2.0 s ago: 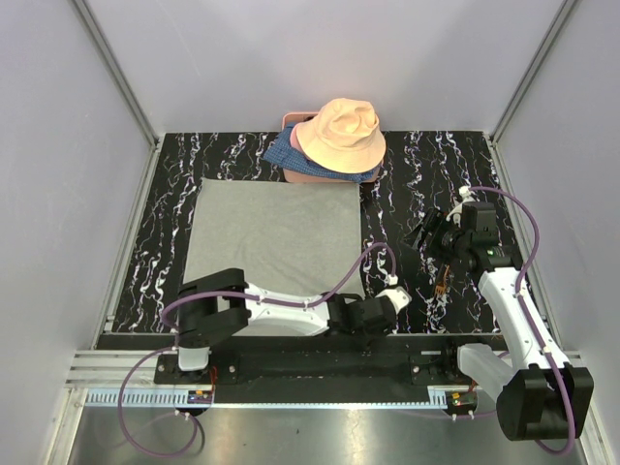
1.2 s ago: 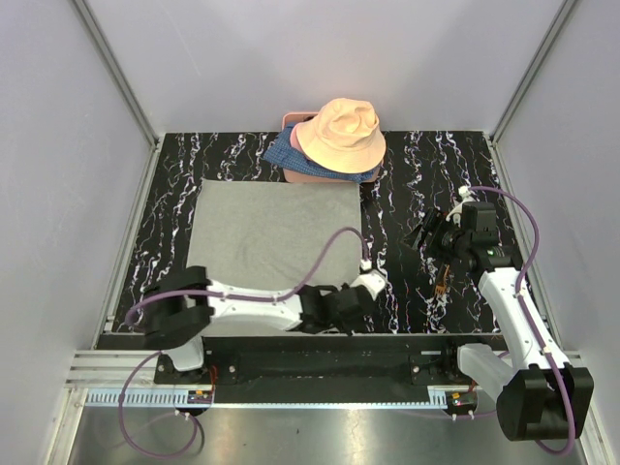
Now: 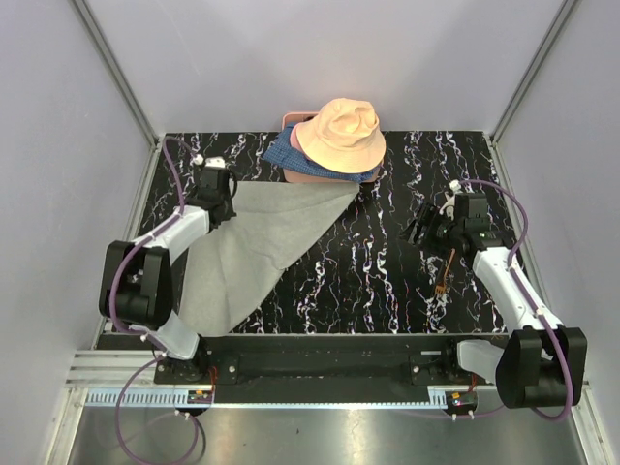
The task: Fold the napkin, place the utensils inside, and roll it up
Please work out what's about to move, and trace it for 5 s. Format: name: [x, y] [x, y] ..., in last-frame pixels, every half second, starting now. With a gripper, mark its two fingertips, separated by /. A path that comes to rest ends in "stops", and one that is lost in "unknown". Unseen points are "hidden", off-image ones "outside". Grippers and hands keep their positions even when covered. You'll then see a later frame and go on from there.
grey napkin: [250, 239] [247, 236] [245, 235] [244, 234] [244, 234] [244, 234] [244, 234] [244, 234] [249, 235] [271, 237] [290, 242]
robot's left gripper: [221, 212]/[221, 212] [206, 187]/[206, 187] [201, 181]/[201, 181] [201, 178]/[201, 178] [187, 173]/[213, 170] [215, 182]/[244, 177] [228, 213]/[257, 204] [225, 217]/[254, 210] [223, 219]/[253, 212] [226, 222]/[256, 215] [232, 247]/[261, 240]
robot's right gripper: [399, 237]/[418, 246] [397, 231]/[416, 240] [396, 228]/[415, 236] [396, 224]/[415, 232] [395, 224]/[414, 233] [367, 217]/[382, 224] [337, 202]/[345, 208] [332, 197]/[336, 200] [335, 198]/[335, 198] [373, 224]/[373, 224] [399, 237]/[410, 244]

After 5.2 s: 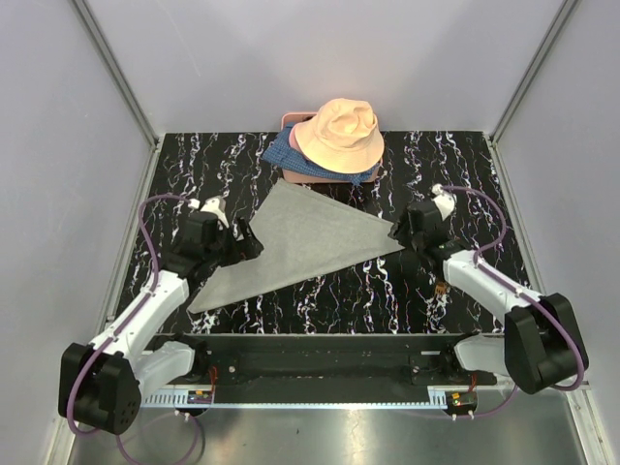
grey napkin: [294, 244] [294, 244] [303, 246] [312, 248] stops
copper fork: [448, 269] [448, 269] [448, 269] [448, 269] [448, 269] [448, 269] [449, 268] [435, 257] [376, 247] [331, 245] [318, 252]
robot's left gripper: [233, 254]/[261, 246] [239, 258]/[265, 250] [240, 257]/[267, 249] [236, 231]/[266, 231] [237, 235]/[266, 235] stops
robot's right gripper: [393, 228]/[408, 235] [358, 229]/[374, 235] [370, 232]/[385, 241] [415, 216]/[431, 225] [447, 270]/[455, 277] [447, 268]/[454, 274] [451, 271]/[451, 271] [444, 257]/[444, 257] [375, 242]/[375, 242] [328, 238]/[328, 238] [320, 254]/[320, 254]

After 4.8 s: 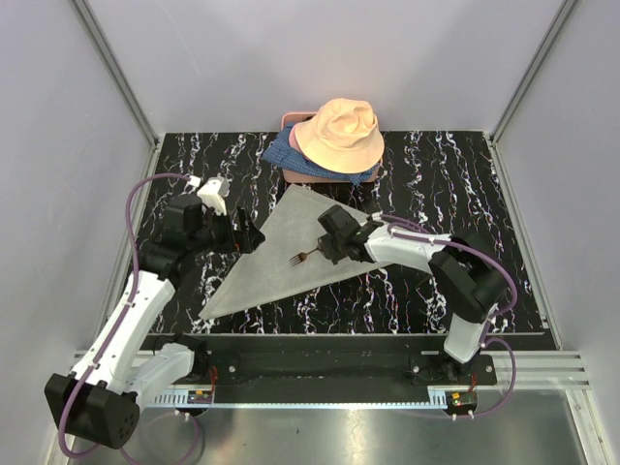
robot's right gripper: [321, 247]/[321, 247] [318, 255]/[318, 255] [316, 256]/[316, 256] [313, 247]/[319, 259] [417, 237]/[422, 250] [424, 265]/[431, 276] [427, 272]/[431, 280] [428, 273]/[428, 273] [419, 272]/[419, 272] [419, 251]/[433, 266] [426, 265]/[443, 278]

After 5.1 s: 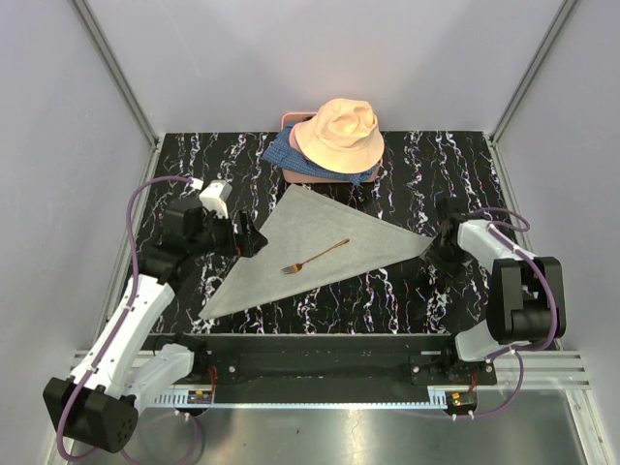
black knife: [424, 281] [421, 284] [413, 289] [367, 302] [359, 296] [361, 292] [363, 293] [363, 293] [363, 298] [350, 292] [334, 273]
robot's right gripper: [427, 269]/[443, 281] [429, 279]/[433, 282] [427, 281]/[427, 281] [374, 283]/[374, 283] [367, 266]/[372, 270] [374, 270]/[380, 273] [378, 271]/[383, 274] [377, 272]/[379, 273] [380, 279]/[380, 279] [372, 264]/[372, 264] [350, 254]/[350, 254]

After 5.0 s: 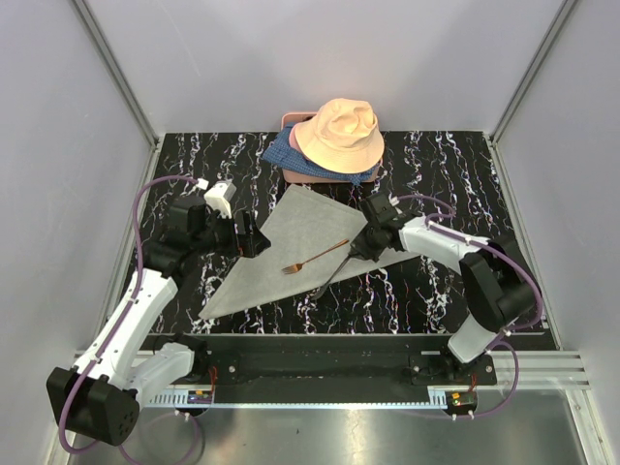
black knife: [335, 274] [319, 263] [316, 271] [318, 273] [320, 271] stops
robot's left gripper: [242, 240]/[269, 242] [241, 239]/[269, 242] [241, 239]/[269, 242] [242, 239]/[269, 242] [242, 239]/[270, 242] [242, 239]/[269, 242] [241, 238]/[269, 242] [238, 226]/[266, 232] [233, 218]/[263, 225] stops
robot's right gripper: [352, 254]/[352, 254] [338, 248]/[338, 248] [336, 261]/[336, 261] [339, 264]/[339, 264] [342, 262]/[342, 262] [341, 257]/[343, 262] [350, 235]/[358, 245] [411, 228]/[423, 238] [440, 239]/[449, 249] [434, 245]/[442, 253] [432, 245]/[440, 253]

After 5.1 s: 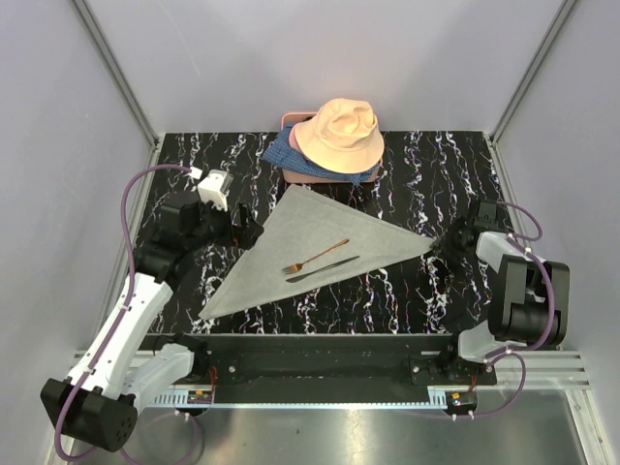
grey napkin: [312, 248] [312, 248] [312, 248] [312, 248] [312, 248] [312, 248] [312, 248] [309, 248] [305, 249] [300, 249] [298, 250]
robot's right gripper: [432, 246]/[440, 253] [433, 243]/[440, 250] [434, 238]/[441, 245] [436, 238]/[443, 245] [436, 241]/[441, 245] [438, 240]/[440, 241] [435, 239]/[435, 239] [413, 216]/[413, 216] [349, 234]/[349, 234] [312, 255]/[312, 255] [294, 260]/[294, 260]

